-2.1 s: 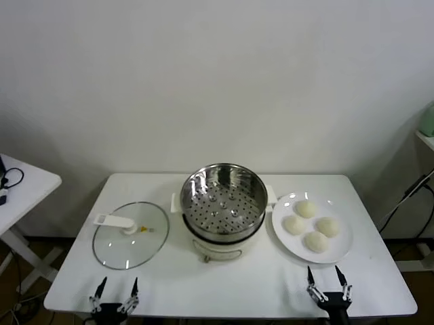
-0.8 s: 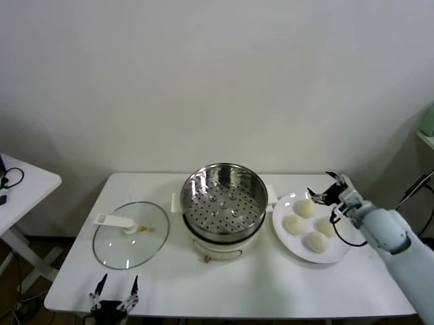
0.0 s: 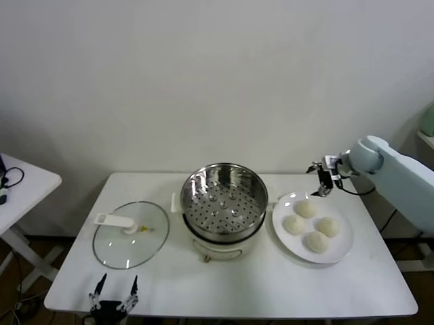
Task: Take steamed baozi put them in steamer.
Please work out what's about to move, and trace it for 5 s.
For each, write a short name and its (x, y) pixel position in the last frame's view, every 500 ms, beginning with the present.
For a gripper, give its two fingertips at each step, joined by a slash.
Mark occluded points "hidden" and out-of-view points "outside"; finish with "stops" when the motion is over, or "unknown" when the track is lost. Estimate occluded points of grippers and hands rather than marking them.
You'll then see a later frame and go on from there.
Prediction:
white baozi: (306, 209) (306, 209) (306, 209) (304, 209) (303, 207) (307, 193) (281, 179) (256, 165) (237, 162) (230, 175) (223, 188)
robot's right gripper: (306, 177)/(310, 200) (303, 191)/(311, 212) (306, 199)/(314, 219) (305, 200)/(310, 219) (305, 201)/(308, 214) (307, 183)/(311, 196) (281, 152)/(288, 165) (247, 145)/(259, 157) (228, 165)/(242, 173) (218, 181)/(233, 186) (215, 185)/(231, 189)

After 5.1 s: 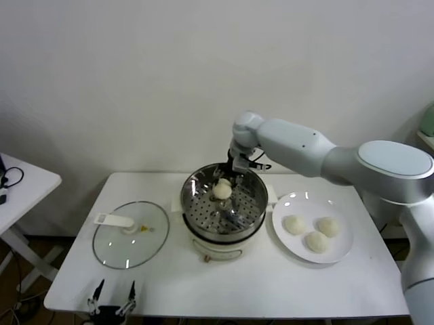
white baozi: (294, 225) (294, 225) (294, 225) (294, 225) (294, 225) (294, 225) (293, 225) (295, 220) (297, 215) (282, 195) (263, 172)
robot's left gripper: (101, 283)/(131, 285) (101, 281)/(131, 282) (102, 281)/(132, 282) (99, 280)/(129, 282) (98, 278)/(128, 279) (98, 279)/(128, 280) (97, 280)/(127, 281) (95, 280)/(126, 281) stops
robot's right gripper: (214, 185)/(231, 189) (213, 181)/(237, 187) (244, 162)/(266, 176) (284, 174)/(299, 196) (296, 199)/(304, 222) (295, 211)/(301, 233) (295, 212)/(300, 233) (294, 215)/(298, 231) (297, 210)/(301, 223) (301, 186)/(305, 200) (270, 157)/(275, 173)

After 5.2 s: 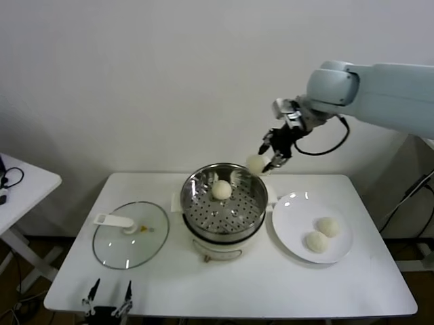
white baozi: (257, 165) (233, 177) (218, 191) (203, 204) stops
robot's right gripper: (254, 157)/(259, 173) (217, 175)/(222, 190) (206, 191)/(211, 206) (201, 196)/(206, 211) (208, 184)/(217, 208) (260, 169)/(271, 193) (305, 192)/(316, 216) (317, 217)/(327, 241) (316, 227)/(324, 252) (313, 231)/(321, 254) (311, 230)/(317, 247)

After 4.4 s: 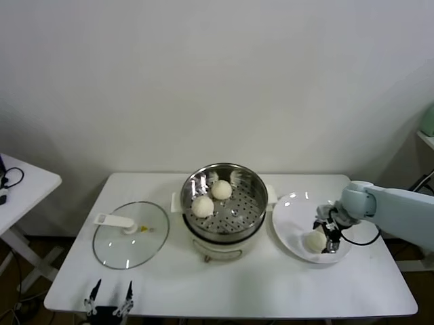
white baozi: (316, 242) (314, 240) (308, 204) (271, 177) (234, 210) (229, 218) (224, 223) stops
robot's right gripper: (313, 230)/(321, 254) (313, 233)/(318, 250) (303, 197)/(311, 214) (263, 172)/(278, 188) (225, 204)/(245, 211) (218, 221)/(237, 224) (213, 223)/(237, 226) (229, 200)/(256, 207) (276, 173)/(299, 191) (315, 184)/(329, 206) (322, 199)/(333, 221)

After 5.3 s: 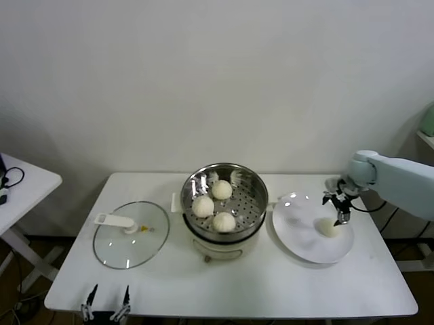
white baozi: (328, 227) (328, 227) (327, 224) (316, 203) (298, 171) (267, 172) (252, 186) (244, 199) stops
robot's right gripper: (324, 205)/(334, 227) (325, 215)/(335, 236) (325, 218)/(332, 233) (322, 202)/(328, 216) (302, 162)/(309, 179) (267, 161)/(273, 178) (247, 179)/(253, 195) (242, 192)/(249, 207) (242, 187)/(251, 210) (248, 170)/(253, 194) (249, 144)/(240, 168)

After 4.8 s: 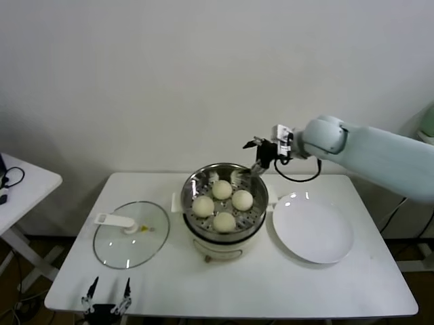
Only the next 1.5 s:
robot's left gripper: (95, 281)/(126, 281) (94, 278)/(125, 278) (97, 273)/(128, 273) (98, 270)/(129, 270)
robot's right gripper: (243, 151)/(240, 177) (269, 148)/(254, 169) (292, 175)/(270, 191) (309, 251)/(285, 260)

